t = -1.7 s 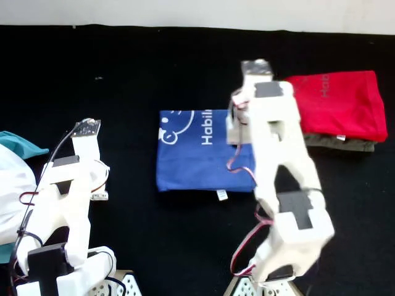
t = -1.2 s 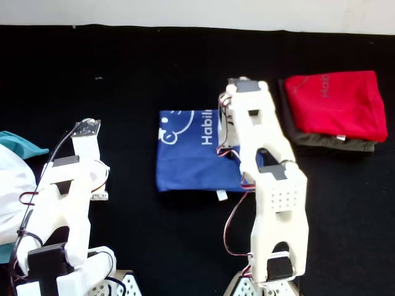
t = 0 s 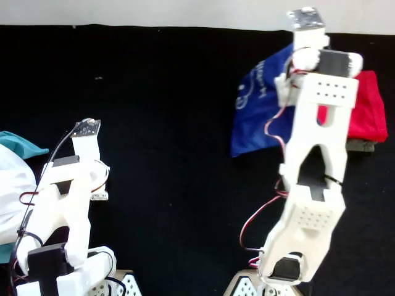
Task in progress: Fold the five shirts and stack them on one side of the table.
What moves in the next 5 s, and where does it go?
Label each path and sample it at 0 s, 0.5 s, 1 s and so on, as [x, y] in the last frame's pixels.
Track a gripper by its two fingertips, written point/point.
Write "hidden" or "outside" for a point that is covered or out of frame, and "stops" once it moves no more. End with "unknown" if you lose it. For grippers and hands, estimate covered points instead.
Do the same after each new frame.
blue printed shirt: [281, 105] [294, 116] [304, 100] [330, 107] [339, 104] [341, 107] stops
left gripper: [93, 177]/[100, 177] [93, 177]/[100, 177] [93, 177]/[100, 177] [93, 177]/[100, 177] [93, 177]/[100, 177] [93, 177]/[100, 177] [93, 177]/[100, 177] [93, 177]/[100, 177] [90, 175]/[98, 176] [85, 171]/[94, 173] [79, 166]/[89, 170]
right gripper: [293, 74]/[298, 71] [316, 91]/[322, 88] [321, 74]/[327, 70] [356, 81]/[362, 78] [376, 81]/[381, 78] [374, 89]/[381, 85] [362, 80]/[374, 75] [350, 70]/[368, 65] [332, 82]/[352, 77] [307, 127]/[322, 122] [282, 171]/[292, 168]

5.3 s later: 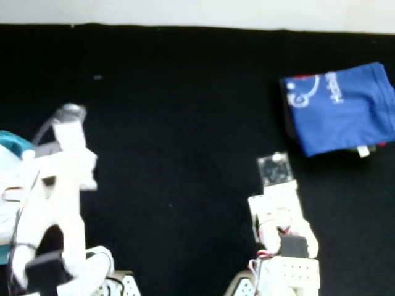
white printed shirt: [9, 194] [9, 194] [14, 191] [27, 182] [46, 174] [85, 167] [93, 173] [104, 179] stops
left gripper: [75, 163]/[86, 168] [31, 175]/[50, 179] [9, 174]/[29, 178] [21, 153]/[34, 156] [43, 132]/[51, 134] [105, 111]/[111, 113] [135, 105]/[146, 106] [124, 118]/[146, 121] [77, 138]/[96, 151] [73, 152]/[90, 165] [69, 166]/[83, 180]
right gripper: [267, 197]/[274, 195] [267, 197]/[274, 195] [267, 197]/[274, 195] [267, 197]/[274, 195] [267, 197]/[274, 195] [267, 197]/[274, 195] [267, 198]/[274, 196] [267, 198]/[276, 195] [253, 193]/[265, 188] [218, 182]/[229, 175] [184, 170]/[193, 162]

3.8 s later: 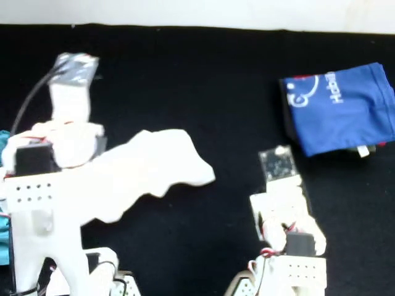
white printed shirt: [104, 179] [104, 179] [104, 179] [105, 177] [144, 151] [171, 135] [173, 134] [173, 134] [165, 141] [156, 147] [148, 153]
left gripper: [79, 133]/[99, 145] [75, 147]/[92, 160] [71, 161]/[86, 174] [69, 166]/[83, 180] [73, 167]/[87, 182] [115, 166]/[124, 186] [128, 169]/[136, 191] [136, 175]/[139, 186] [105, 151]/[109, 161] [74, 128]/[79, 135] [43, 105]/[48, 109]
right gripper: [267, 197]/[279, 194] [232, 186]/[243, 180] [198, 175]/[207, 167] [192, 155]/[198, 150] [242, 90]/[247, 87] [263, 63]/[269, 60] [265, 60]/[270, 57] [265, 62]/[271, 59] [267, 75]/[273, 72] [269, 88]/[275, 85] [270, 102]/[278, 99]

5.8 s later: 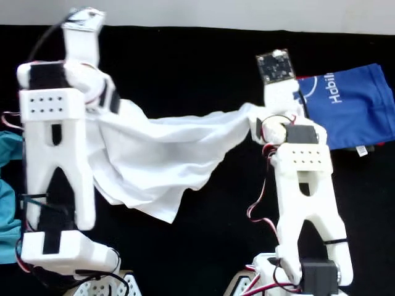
white printed shirt: [156, 154] [156, 154] [156, 154] [156, 154] [156, 151] [168, 135] [183, 121] [176, 133] [194, 126] [211, 120] [224, 121]
left gripper: [102, 97]/[112, 111] [139, 137]/[149, 156] [160, 185]/[172, 203] [165, 194]/[172, 204] [162, 187]/[167, 192] [135, 154]/[140, 159] [105, 123]/[110, 127] [97, 133]/[102, 137] [74, 125]/[80, 130] [51, 116]/[58, 123] [30, 113]/[39, 121]
right gripper: [256, 115]/[262, 112] [258, 115]/[264, 112] [258, 115]/[264, 112] [258, 115]/[264, 112] [258, 115]/[264, 112] [271, 103]/[277, 100] [284, 93]/[290, 89] [271, 114]/[277, 110] [307, 96]/[315, 93] [343, 79]/[352, 75] [373, 72]/[384, 69]

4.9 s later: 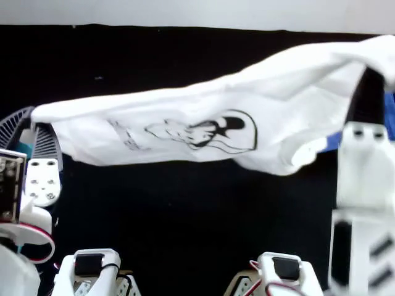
white printed shirt: [225, 114] [219, 146] [213, 179] [193, 149] [174, 118] [178, 138] [180, 143] [182, 147] [183, 150] stops
left gripper: [32, 110]/[41, 117] [23, 126]/[33, 134] [15, 143]/[25, 152] [42, 102]/[50, 109] [69, 60]/[75, 65] [89, 102]/[93, 107] [97, 134]/[101, 138] [97, 151]/[102, 155] [99, 172]/[104, 175] [99, 181]/[105, 184] [100, 173]/[106, 179]
right gripper: [372, 65]/[383, 62] [378, 100]/[388, 96] [384, 134]/[393, 131] [324, 89]/[332, 85] [265, 43]/[271, 40] [249, 86]/[254, 82] [244, 112]/[250, 109] [254, 134]/[259, 131] [255, 161]/[260, 158] [255, 180]/[260, 177] [253, 174]/[261, 169]

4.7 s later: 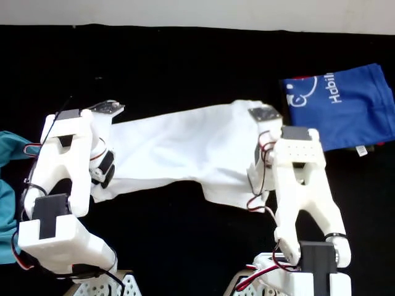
white printed shirt: [183, 153] [183, 153] [183, 154] [183, 154] [174, 150] [169, 148] [169, 148] [157, 151] [157, 151] [160, 149] [160, 149]
left gripper: [99, 183]/[105, 186] [101, 166]/[106, 174] [102, 150]/[108, 162] [104, 133]/[109, 150] [85, 129]/[90, 139] [73, 139]/[79, 146] [73, 170]/[80, 180] [63, 160]/[72, 170] [68, 162]/[76, 171] stops
right gripper: [254, 186]/[260, 183] [251, 165]/[261, 160] [249, 145]/[261, 136] [246, 124]/[262, 113] [250, 113]/[260, 107] [249, 102]/[258, 96] [243, 89]/[258, 81] [219, 154]/[226, 150] [204, 179]/[210, 175] [235, 160]/[241, 156] [220, 162]/[226, 158]

